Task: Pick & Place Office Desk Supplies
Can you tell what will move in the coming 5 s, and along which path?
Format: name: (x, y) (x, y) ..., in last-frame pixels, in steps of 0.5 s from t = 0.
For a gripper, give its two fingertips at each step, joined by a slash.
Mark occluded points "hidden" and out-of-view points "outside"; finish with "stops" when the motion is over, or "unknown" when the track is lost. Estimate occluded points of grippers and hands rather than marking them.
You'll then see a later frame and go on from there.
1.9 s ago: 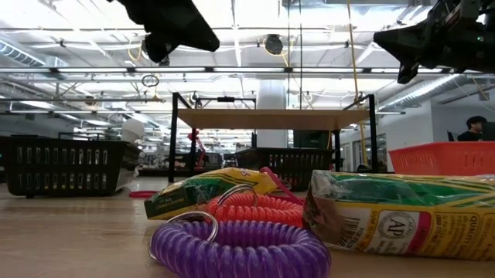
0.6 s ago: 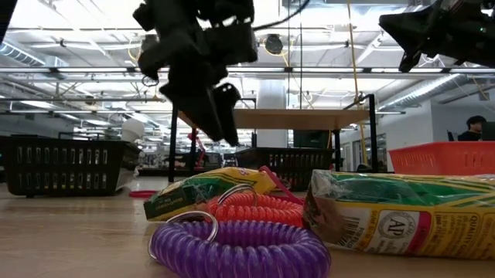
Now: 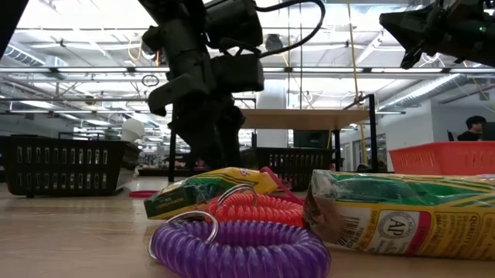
yellow and green crayon box: hidden hidden hidden hidden (234, 141) (237, 57) (207, 5) hidden hidden (118, 1) (125, 8)
robot's left gripper: (241, 170)/(227, 172) (243, 174)/(228, 176) (243, 188)/(228, 192) (241, 188)/(234, 191) (234, 185)/(228, 187) (234, 72)/(230, 68) (205, 19)/(201, 14) outside outside outside (137, 13)/(132, 6)
robot's right gripper: (379, 30)/(379, 30) (379, 30)/(379, 30) (378, 32)/(378, 32) (379, 32)/(379, 32) (378, 32)/(378, 32) (378, 32)/(378, 32) (378, 34)/(378, 34) (377, 35)/(377, 35) (377, 37)/(377, 37) stops

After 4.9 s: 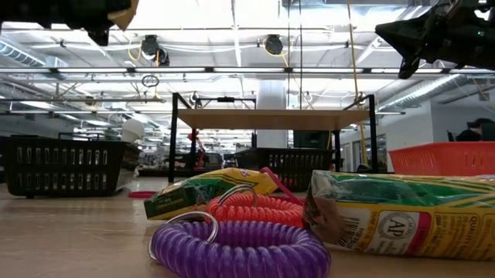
yellow and green crayon box: (125, 5) (126, 20) (128, 32) (134, 25) (149, 1) hidden hidden (247, 5) (243, 13) stops
robot's left gripper: (136, 11)/(132, 4) (138, 25)/(133, 18) (136, 47)/(131, 40) (141, 29)/(138, 21) outside outside (252, 1)/outside (256, 14)/(255, 4) (242, 31)/(239, 21) (241, 31)/(238, 20) (248, 21)/(246, 10)
robot's right gripper: (376, 39)/(376, 39) (376, 41)/(376, 41) (376, 39)/(376, 39) (376, 39)/(376, 39) (376, 40)/(376, 40) (377, 40)/(377, 40) (391, 19)/(386, 22) outside outside (274, 17)/(261, 0) (258, 28)/(248, 11)

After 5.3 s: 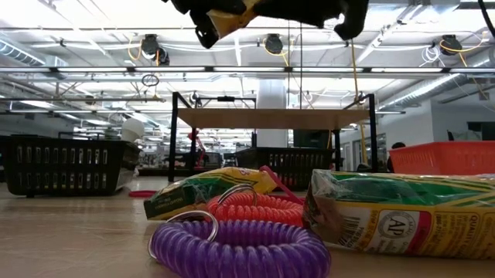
yellow and green crayon box: (243, 9) (241, 7) (241, 3) (240, 1) hidden hidden hidden hidden (411, 7) (419, 17) (431, 35)
robot's left gripper: (247, 23)/(244, 12) (246, 22)/(243, 11) (243, 4)/outside outside outside (147, 36)/(147, 36) stops
robot's right gripper: (253, 18)/(246, 5) (250, 12)/(248, 7) outside outside outside outside outside (415, 10)/(408, 17) (413, 21)/(406, 27) outside (400, 10)/(396, 16)

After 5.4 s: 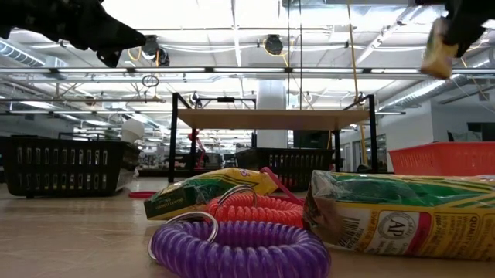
yellow and green crayon box: (441, 49) (464, 90) (471, 113) (473, 123) (479, 130) (486, 136) (482, 141) hidden hidden hidden hidden
robot's left gripper: (147, 39)/(146, 37) (147, 39)/(146, 37) (147, 39)/(146, 37) (147, 39)/(146, 37) (147, 38)/(146, 37) (147, 38)/(146, 37) (148, 39)/(148, 37) (149, 39)/(148, 37) (148, 39)/(148, 37) (152, 50)/(152, 48) (152, 51)/(151, 50)
robot's right gripper: (444, 53)/(440, 60) (469, 96)/(464, 100) (473, 129)/(467, 132) (483, 140)/(474, 144) (493, 138)/(474, 145) outside/(476, 146) (469, 127)/(442, 133) (443, 122)/(424, 124) outside (396, 21)/(396, 21) (397, 40)/(397, 40)

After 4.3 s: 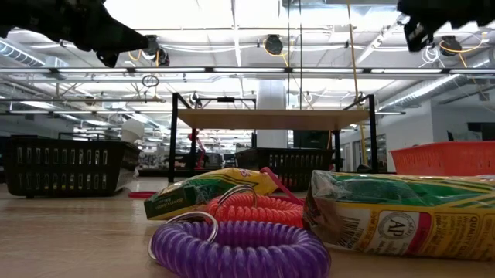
pink cord: (159, 194) (159, 194) (159, 194) (159, 194) (159, 194) (159, 194) (159, 194) (159, 194) (184, 161) (177, 118) (160, 75)
robot's left gripper: (151, 43)/(150, 41) (152, 50)/(152, 49) (152, 51)/(152, 50) (182, 77)/(182, 76) (195, 127)/(192, 126) (191, 168)/(181, 172) (188, 199)/(179, 204) (186, 226)/(184, 228) (211, 164)/(211, 164) (233, 44)/(233, 44) outside
robot's right gripper: (397, 13)/(396, 14) (396, 37)/(396, 37) (395, 42)/(394, 42) (394, 40)/(394, 40) (395, 37)/(394, 38) (395, 37)/(395, 38) (395, 38)/(394, 39) (396, 29)/(395, 29) (395, 32)/(395, 32) (395, 33)/(395, 33) (394, 38)/(394, 39)

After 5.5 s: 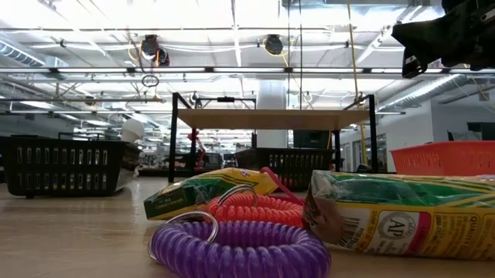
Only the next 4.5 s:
pink cord: (144, 32) (122, 29) (101, 25) (91, 26) (93, 26) (102, 23) (109, 48) (117, 73) (90, 98) (76, 127)
robot's left gripper: outside outside outside outside (100, 16)/(100, 16) outside outside (126, 20)/(126, 20) (112, 56)/(112, 56) (97, 99)/(97, 99)
robot's right gripper: (393, 49)/(393, 49) (393, 50)/(393, 50) (393, 55)/(393, 55) stops

